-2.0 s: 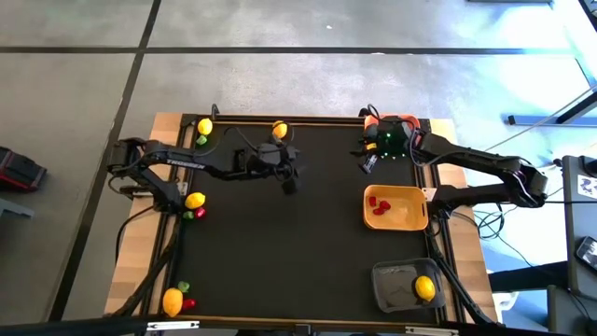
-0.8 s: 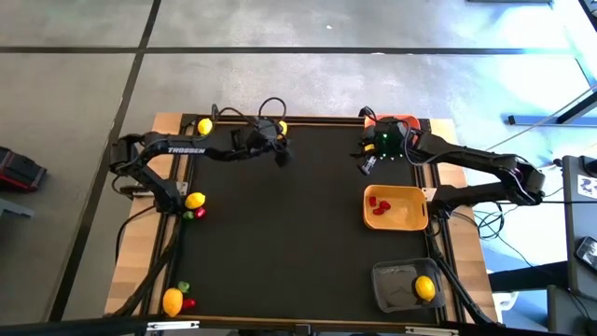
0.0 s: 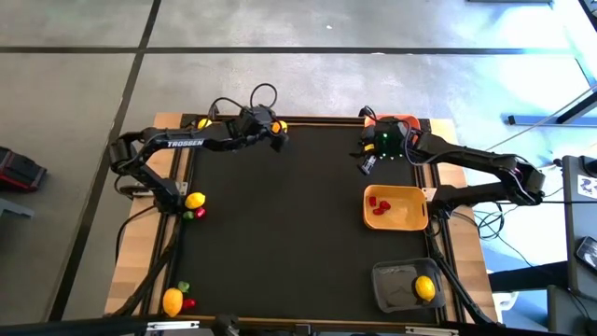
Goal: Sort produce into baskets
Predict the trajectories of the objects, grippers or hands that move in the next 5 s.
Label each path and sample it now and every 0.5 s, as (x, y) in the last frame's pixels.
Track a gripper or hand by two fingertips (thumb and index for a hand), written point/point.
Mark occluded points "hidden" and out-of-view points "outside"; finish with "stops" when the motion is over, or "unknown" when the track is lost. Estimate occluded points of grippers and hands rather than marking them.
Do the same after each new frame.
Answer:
orange mango: (280, 130) (280, 130) (280, 130) (280, 130) (280, 129) (282, 127) (293, 130) (307, 151) (312, 161) (318, 171) (320, 177)
left gripper: (281, 135)/(274, 120) (282, 136)/(275, 120) (282, 136)/(276, 121) (283, 136)/(277, 121) (284, 136)/(278, 122) (285, 134)/(280, 121) (294, 138)/(289, 124) (305, 160)/(302, 146) (309, 170)/(307, 154) (312, 180)/(312, 164) (314, 189)/(313, 170)
right gripper: (349, 155)/(356, 143) (349, 155)/(356, 143) (349, 155)/(356, 143) (349, 155)/(356, 143) (349, 155)/(356, 143) (349, 155)/(356, 143) (347, 159)/(354, 147) (340, 166)/(344, 155) (330, 178)/(331, 161) (324, 184)/(326, 161) (321, 188)/(322, 168)

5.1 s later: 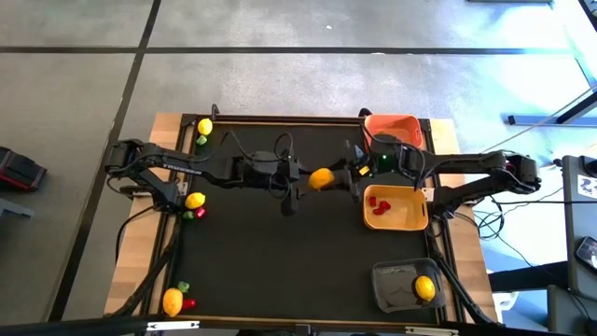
orange mango: (321, 178) (321, 180) (337, 188) (363, 222) (382, 254) (396, 275) (401, 271) (401, 270) stops
gray basket: (408, 285) (408, 285) (408, 285) (408, 285) (408, 285) (408, 284) (409, 278) stops
right gripper: (320, 189)/(322, 170) (320, 189)/(322, 172) (337, 197)/(336, 179) (366, 231)/(360, 215) (382, 263)/(383, 247) (395, 284)/(399, 268) (400, 280)/(403, 263) (399, 279)/(403, 261) stops

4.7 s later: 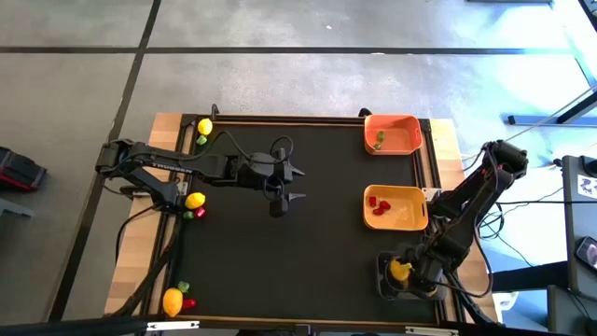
left gripper: (307, 195)/(306, 175) (307, 195)/(306, 175) (307, 195)/(306, 175) (305, 196)/(304, 175) (292, 201)/(291, 181) (265, 204)/(264, 185) (235, 206)/(236, 187) (209, 208)/(211, 189) (202, 209)/(203, 189) (196, 209)/(196, 190) (196, 207)/(195, 192)
right gripper: (397, 281)/(401, 259) (396, 281)/(397, 260) (395, 281)/(392, 260) (363, 242)/(366, 221) (338, 209)/(345, 187) (330, 204)/(338, 183) (325, 206)/(333, 185) stops

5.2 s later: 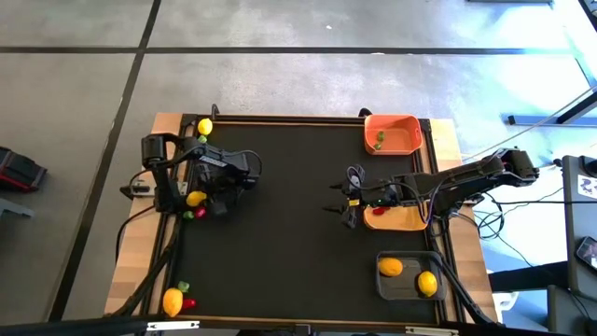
yellow lemon: (196, 199) (224, 191) (258, 183) (291, 189) (302, 190) (305, 192) (318, 201) (344, 224) (378, 259) (386, 269) (394, 279)
left gripper: (198, 206)/(197, 191) (224, 199)/(224, 184) (257, 190)/(259, 175) (291, 197)/(292, 180) (302, 198)/(303, 182) (306, 199)/(308, 183) (302, 200)/(303, 182) (298, 201)/(298, 181) stops
right gripper: (322, 208)/(329, 187) (322, 208)/(329, 187) (320, 211)/(327, 185) (314, 209)/(321, 186) (308, 206)/(315, 186) (304, 204)/(311, 188) (319, 211)/(323, 196) (348, 234)/(349, 218) (382, 270)/(383, 254) (386, 278)/(389, 263) (391, 287)/(396, 272)

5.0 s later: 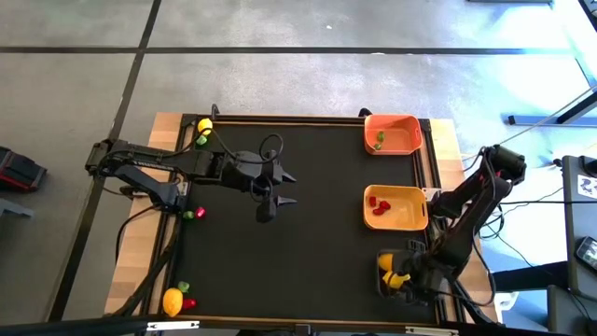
small red pepper: (200, 213) (200, 213) (200, 213) (200, 213) (200, 213) (200, 213) (200, 213) (200, 213) hidden hidden (289, 200)
left gripper: (298, 201)/(298, 181) (298, 201)/(298, 181) (298, 201)/(298, 181) (298, 201)/(298, 181) (265, 208)/(268, 189) (234, 213)/(240, 195) (212, 216)/(218, 200) (201, 218)/(205, 206) (215, 214)/(219, 204) (235, 209)/(238, 200) (278, 204)/(280, 196)
right gripper: (391, 287)/(396, 272) (388, 285)/(394, 270) (396, 291)/(399, 271) (392, 281)/(390, 260) (378, 252)/(378, 232) (370, 234)/(371, 215) (369, 234)/(370, 215) (369, 234)/(370, 215) (369, 234)/(370, 214) (369, 234)/(370, 214) (345, 223)/(352, 202)
hand on the right: outside outside outside outside outside outside outside outside outside (49, 4)/(44, 7) (107, 11)/(101, 16)

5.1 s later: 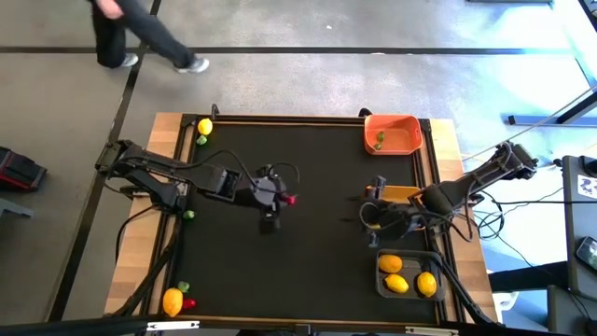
small red pepper: (289, 200) (305, 200) (305, 203) (306, 205) (343, 203) (372, 201) (374, 204) hidden hidden hidden hidden
left gripper: (288, 203)/(290, 195) (304, 203)/(305, 196) (302, 207)/(305, 196) (300, 211)/(306, 195) (301, 211)/(304, 195) (302, 211)/(302, 194) (302, 211)/(302, 194) (302, 211)/(303, 194) (302, 211)/(303, 194) (282, 216)/(285, 199) (266, 220)/(271, 203)
right gripper: (340, 220)/(347, 199) (311, 211)/(318, 190) (308, 210)/(312, 196) (306, 210)/(307, 201) (342, 207)/(343, 199) (372, 206)/(372, 197) (373, 209)/(373, 200) (369, 209)/(371, 196) (365, 208)/(369, 191) (349, 217)/(354, 201) (337, 225)/(342, 208)
hand on the right: (121, 13)/(116, 18) (215, 2)/(210, 6) (272, 16)/(267, 21) (328, 31)/(324, 35) (392, 48)/(387, 53) (461, 76)/(455, 80) (548, 147)/(540, 150) outside outside outside outside

